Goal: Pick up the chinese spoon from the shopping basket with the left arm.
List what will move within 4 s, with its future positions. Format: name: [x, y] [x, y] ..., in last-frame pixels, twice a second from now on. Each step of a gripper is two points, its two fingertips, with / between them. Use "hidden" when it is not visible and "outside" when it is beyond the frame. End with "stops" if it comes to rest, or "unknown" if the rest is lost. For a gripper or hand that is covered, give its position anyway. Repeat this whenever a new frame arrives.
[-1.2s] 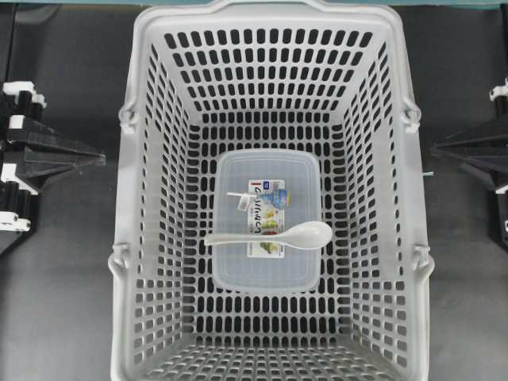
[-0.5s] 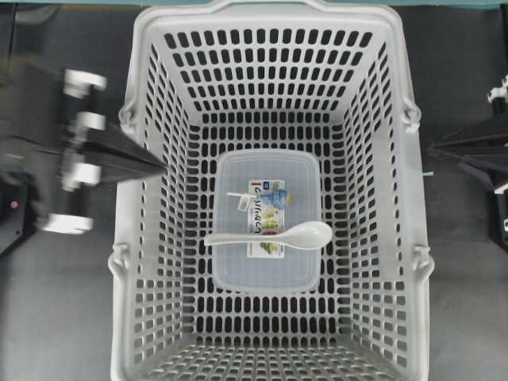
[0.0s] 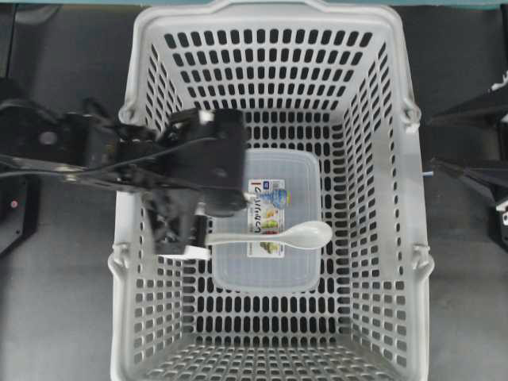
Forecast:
white chinese spoon: [275, 237] [275, 237] [275, 237] [276, 236] [279, 222] [280, 203] stops
robot's left gripper: [244, 201]/[243, 207] [263, 194]/[259, 253] [264, 213]/[259, 267] [268, 235]/[267, 247] [274, 212]/[273, 226] [273, 190]/[272, 206] [271, 191]/[270, 208] stops

